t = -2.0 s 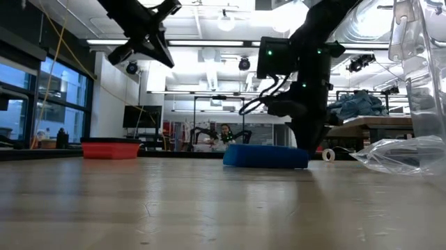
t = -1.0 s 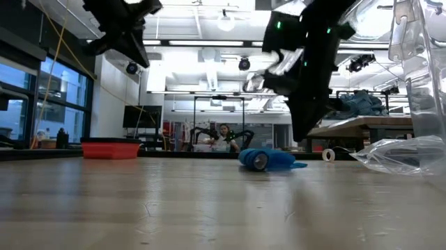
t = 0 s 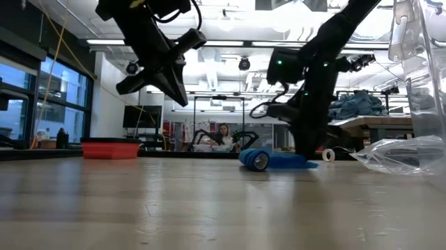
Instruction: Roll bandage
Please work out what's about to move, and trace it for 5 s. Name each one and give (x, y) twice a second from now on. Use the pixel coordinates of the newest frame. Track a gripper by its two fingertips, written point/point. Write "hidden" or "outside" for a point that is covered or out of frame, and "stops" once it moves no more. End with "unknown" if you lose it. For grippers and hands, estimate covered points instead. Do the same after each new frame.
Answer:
blue bandage roll: (272, 160) (282, 160) (279, 160) stops
robot's left gripper: (186, 106)/(186, 106) (186, 106)/(186, 106) (186, 106)/(186, 106) (187, 105)/(187, 105) (189, 111)/(189, 111) (193, 134)/(193, 134) (195, 131)/(195, 131) stops
robot's right gripper: (303, 170)/(303, 170) (323, 171)/(323, 171) (331, 155)/(331, 155) (303, 160)/(303, 160) (323, 165)/(323, 165) (326, 154)/(326, 154) (303, 150)/(303, 150) (316, 159)/(316, 159) (319, 159)/(319, 159) (320, 166)/(320, 166) (336, 167)/(336, 167)

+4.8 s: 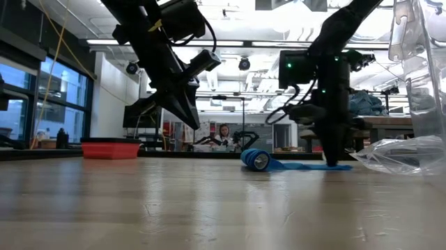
blue bandage roll: (278, 162) (279, 162) (279, 162) (279, 162) (299, 161) (304, 161) (305, 161) (305, 161) (311, 160) (317, 160) (323, 159)
robot's left gripper: (197, 129)/(197, 129) (197, 130)/(197, 130) (211, 162)/(211, 162) (234, 169)/(234, 169) (284, 126)/(284, 126) (276, 105)/(276, 105) (246, 157)/(246, 157) (255, 161)/(255, 161) (280, 166)/(280, 166) (334, 79)/(334, 79) outside
robot's right gripper: (331, 167)/(331, 167) (317, 149)/(317, 149) (325, 99)/(325, 99) (334, 76)/(334, 76) (333, 76)/(333, 76) (340, 74)/(340, 74) (363, 95)/(363, 95) (373, 111)/(373, 111) (368, 110)/(368, 110) (362, 105)/(362, 105) (347, 95)/(347, 95)

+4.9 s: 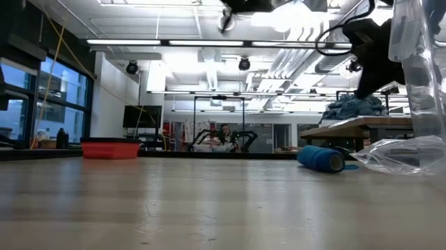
clear plastic bag: (403, 156) (403, 156) (403, 156) (402, 156) (401, 156) (357, 107) (284, 25) (270, 35) (256, 45) (249, 48) (248, 46)
robot's left gripper: (278, 12)/(278, 12) outside outside outside outside outside outside (206, 19)/(206, 19) (203, 19)/(203, 19) (206, 28)/(210, 11) (209, 39)/(215, 20)
robot's right gripper: (357, 99)/(357, 99) (339, 125)/(339, 125) (392, 134)/(394, 135) (404, 140)/(407, 150) (397, 145)/(403, 155) (374, 109)/(374, 109) (275, 16)/(275, 16) (259, 37)/(259, 37) (253, 29)/(253, 29) (240, 24)/(240, 24) (239, 25)/(239, 25)

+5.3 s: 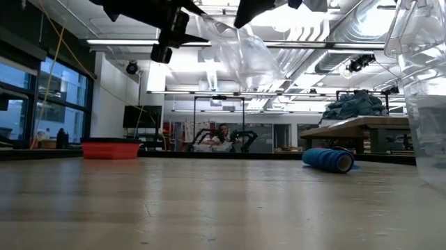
blue bandage roll: (328, 160) (328, 160) (328, 160) (328, 160) (328, 160) (328, 160) (328, 160) (329, 160) (298, 94) (265, 25) (264, 11)
clear plastic bag: (242, 50) (245, 47) (243, 40) (228, 52) (199, 79) (190, 75) (191, 75) (194, 86) (219, 89) (249, 84) (274, 62)
robot's left gripper: (208, 41)/(214, 22) (212, 55)/(220, 37) (210, 60)/(215, 50) (208, 58)/(208, 58) (180, 69)/(180, 69) (167, 59)/(167, 59) (170, 58)/(170, 58) (174, 69)/(174, 69) (180, 81)/(180, 81) (229, 65)/(229, 65) (251, 50)/(251, 50)
robot's right gripper: (236, 26)/(236, 26) (234, 27)/(234, 27) (228, 22)/(228, 22) (221, 9)/(221, 10) (234, 7)/(242, 17) (306, 103)/(323, 111) (317, 147)/(342, 152) (311, 170)/(336, 174) (283, 102)/(286, 104) (259, 24)/(260, 26) (257, 11)/(258, 12)

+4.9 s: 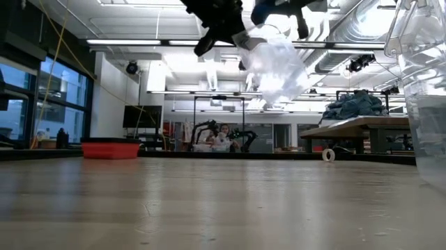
blue bandage roll: (263, 11) (266, 10) (265, 6) (265, 6) (266, 7) (270, 1) (242, 8) (244, 17) (245, 26) (246, 35) (236, 44)
clear plastic bag: (274, 65) (275, 50) (281, 46) (267, 41) (254, 36) (261, 17) (229, 37) (229, 38) (230, 39) (231, 40) (226, 48)
robot's left gripper: (252, 50)/(252, 50) (263, 28)/(263, 28) (262, 27)/(262, 27) (256, 4)/(256, 3) (256, 2)/(256, 2) outside (233, 6)/(233, 6) (238, 3)/(238, 3) outside (238, 11)/(238, 11) (227, 26)/(227, 26)
robot's right gripper: (256, 10)/(256, 12) (260, 8)/(260, 9) (259, 3)/(259, 4) (262, 7)/(263, 8) outside/(261, 1) outside outside outside/(261, 14) (259, 13)/(266, 26) (257, 3)/(262, 14) (258, 0)/(262, 12)

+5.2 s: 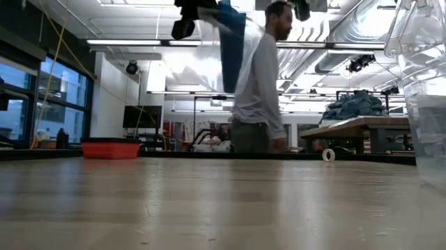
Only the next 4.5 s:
blue bandage roll: (232, 47) (246, 38) (249, 39) (252, 26) (244, 12) hidden hidden hidden hidden hidden
clear plastic bag: (224, 51) (238, 41) (236, 41) (237, 31) (229, 18) hidden hidden hidden hidden hidden
robot's left gripper: (224, 28)/(224, 28) (239, 11)/(239, 11) (250, 2)/(250, 2) (244, 3)/(244, 3) outside outside outside outside outside outside
robot's right gripper: outside outside (246, 14)/(246, 14) outside outside outside outside outside outside outside

